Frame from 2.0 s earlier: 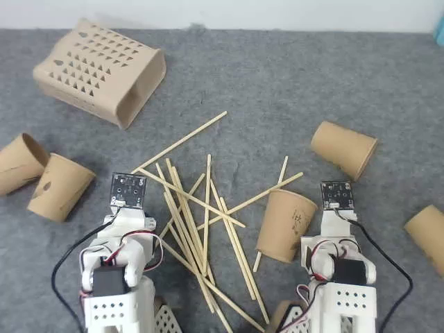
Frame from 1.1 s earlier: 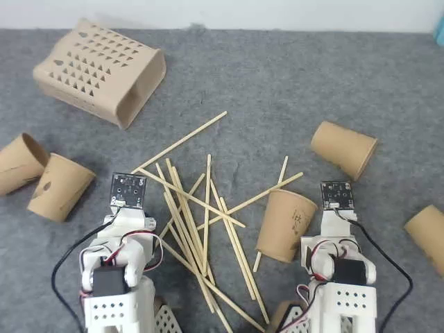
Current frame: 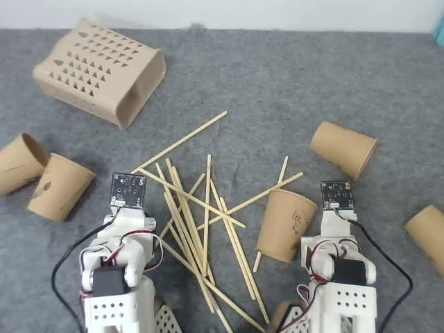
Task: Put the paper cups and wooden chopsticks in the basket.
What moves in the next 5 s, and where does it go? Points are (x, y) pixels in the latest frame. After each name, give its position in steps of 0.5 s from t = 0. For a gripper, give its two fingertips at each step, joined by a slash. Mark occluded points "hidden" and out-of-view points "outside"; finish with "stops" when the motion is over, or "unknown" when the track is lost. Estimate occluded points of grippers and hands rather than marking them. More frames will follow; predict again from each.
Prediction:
beige perforated plastic basket: (101, 74) (101, 74) (101, 74) (101, 74) (101, 74) (101, 74) (101, 74) (101, 73) (121, 75) (153, 80) (157, 84)
left gripper: (139, 214)/(144, 214) (139, 214)/(144, 214) (134, 204)/(141, 204) (89, 171)/(96, 169) (87, 148)/(98, 145) (101, 119)/(130, 110) (110, 121)/(135, 110) (115, 119)/(131, 113) (139, 118)/(151, 114) (176, 118)/(187, 115) (136, 113)/(154, 100)
right gripper: (325, 234)/(319, 234) (324, 234)/(318, 234) (324, 231)/(318, 231) (326, 212)/(320, 212) (322, 211)/(316, 212) stops

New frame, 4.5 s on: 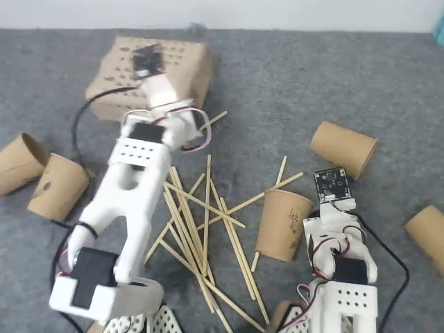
beige perforated plastic basket: (153, 80) (157, 84) (161, 88) (159, 90) (157, 92) (157, 92) (157, 92) (163, 87) (162, 83) stops
left gripper: (176, 118)/(187, 115) (136, 113)/(154, 100) (95, 108)/(122, 85) (88, 112)/(112, 93) (89, 115)/(108, 101) (88, 114)/(107, 101) (88, 113)/(106, 101) (105, 115)/(113, 110) (116, 101)/(125, 96) (74, 94)/(86, 85) (58, 86)/(69, 79)

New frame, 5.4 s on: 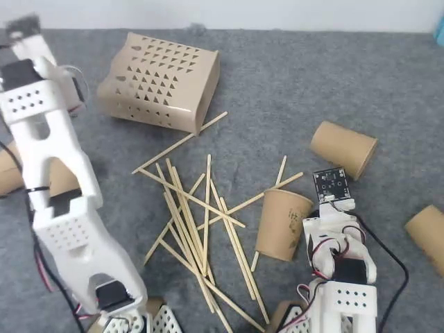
beige perforated plastic basket: (162, 83) (162, 83) (162, 83) (162, 83) (178, 79) (194, 76) (194, 76) (194, 76) (199, 71) (206, 63) (207, 64)
left gripper: (68, 110)/(78, 105) (71, 116)/(80, 112) (74, 105)/(83, 103) (83, 89)/(88, 86) (115, 90)/(121, 87) (148, 91)/(155, 89) (150, 93)/(161, 88) (151, 95)/(167, 88) (160, 91)/(176, 82) (173, 84)/(187, 74) (162, 78)/(179, 62)

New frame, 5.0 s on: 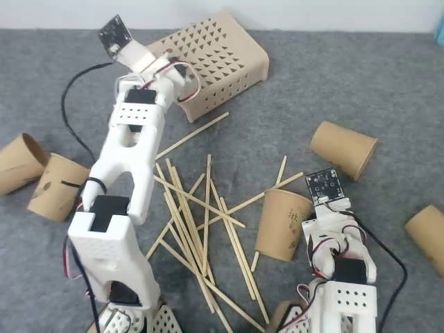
beige perforated plastic basket: (207, 64) (207, 64) (208, 63) (212, 60) (210, 59) (210, 60) (210, 60) (210, 60) (185, 59) (159, 62) (148, 75)
left gripper: (162, 78)/(179, 62) (173, 96)/(207, 80) (180, 100)/(214, 87) (194, 92)/(207, 88) (192, 86)/(201, 84) (194, 94)/(217, 96) (195, 103)/(234, 107) (198, 94)/(238, 93) (201, 77)/(218, 72) (188, 71)/(198, 67) (183, 84)/(194, 84)

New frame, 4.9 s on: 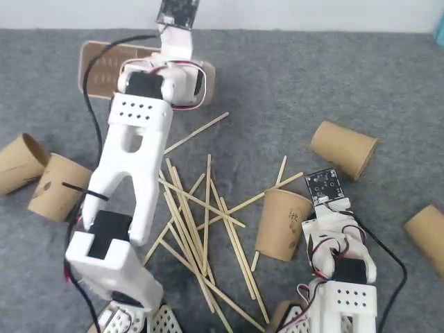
beige perforated plastic basket: (148, 75) (150, 78) (157, 73) (157, 73) (157, 74) (166, 83) (176, 93) (182, 96) (186, 95) (190, 95) (192, 94)
wooden chopstick: (180, 143) (180, 143) (180, 143) (180, 143) (180, 143) (184, 147) (188, 151) (190, 153) stops
left gripper: (182, 85)/(194, 85) (185, 79)/(196, 80) (185, 72)/(212, 70) (179, 62)/(221, 59) (187, 77)/(205, 79) (202, 81)/(216, 81) (216, 85)/(228, 83) (207, 81)/(224, 77) (182, 72)/(211, 67) (158, 64)/(197, 57) (120, 70)/(157, 64)

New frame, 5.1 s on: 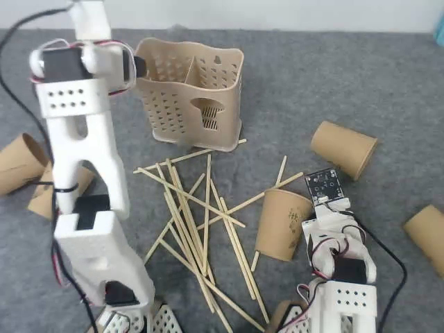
beige perforated plastic basket: (192, 94) (189, 96) (164, 87) (182, 94) (200, 102) (214, 107) (215, 105) (215, 102) stops
left gripper: (111, 73)/(146, 67) (130, 84)/(141, 80) (109, 82)/(119, 76) (127, 94)/(137, 90) (146, 105)/(155, 104) (160, 113)/(170, 114) (161, 107)/(170, 108) (161, 102)/(171, 101) (148, 87)/(178, 83) (126, 98)/(174, 89) (102, 154)/(146, 143)

